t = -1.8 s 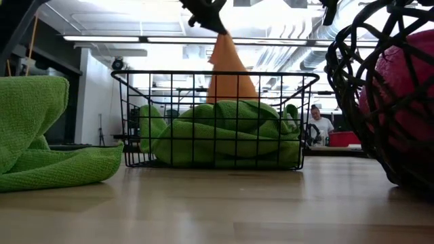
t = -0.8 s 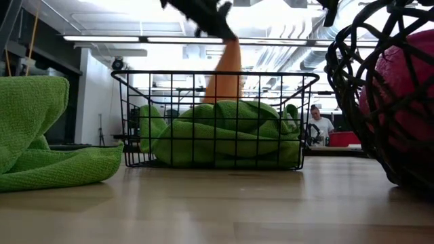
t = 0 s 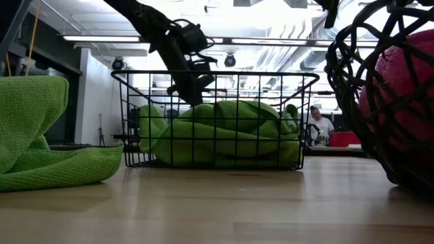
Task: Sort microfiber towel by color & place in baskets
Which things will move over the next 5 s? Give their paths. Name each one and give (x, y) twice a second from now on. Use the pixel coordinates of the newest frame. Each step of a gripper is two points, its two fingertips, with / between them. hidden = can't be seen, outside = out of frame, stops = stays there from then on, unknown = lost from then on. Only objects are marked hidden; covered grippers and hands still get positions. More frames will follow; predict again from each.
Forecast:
pink microfiber towel: hidden hidden hidden hidden hidden hidden hidden (163, 33) (280, 24) (377, 20) (391, 38)
robot's left gripper: (203, 111)/(203, 111) (193, 95)/(199, 94) (197, 42)/(206, 25) outside outside outside outside outside outside outside outside

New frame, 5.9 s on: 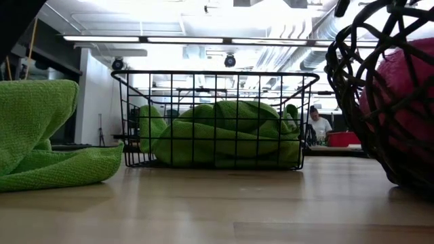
green microfiber towel: (40, 141) (40, 141) (40, 141) (37, 140) hidden (244, 31) (229, 71) (220, 102) (222, 106) stops
robot's left gripper: outside (201, 22)/outside outside outside (17, 13)/(16, 12) outside (202, 76)/(202, 76) (195, 88)/(198, 82) (181, 35)/(183, 25) (130, 26)/(130, 25) (113, 41)/(113, 41)
robot's right gripper: outside outside outside outside outside outside/(308, 9) outside/(308, 9) outside/(308, 11) outside/(308, 11) outside/(308, 7) (315, 4)/(315, 4)

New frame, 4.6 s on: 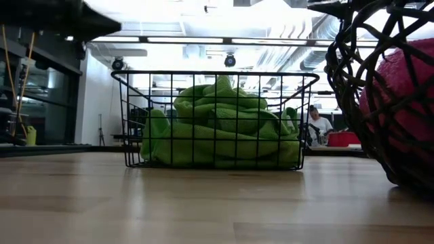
robot's left gripper: (123, 28)/(123, 28) (114, 42)/(114, 42) (113, 59)/(113, 59) (113, 59)/(113, 59) (113, 59)/(113, 59) (113, 56)/(113, 56) (113, 57)/(113, 57) (112, 56)/(112, 56) (106, 53)/(106, 53) stops
robot's right gripper: (309, 1)/(308, 7) (321, 4)/(321, 4) outside (336, 33)/(336, 33) (329, 80)/(329, 80) (342, 50)/(342, 50) (345, 55)/(345, 55) stops

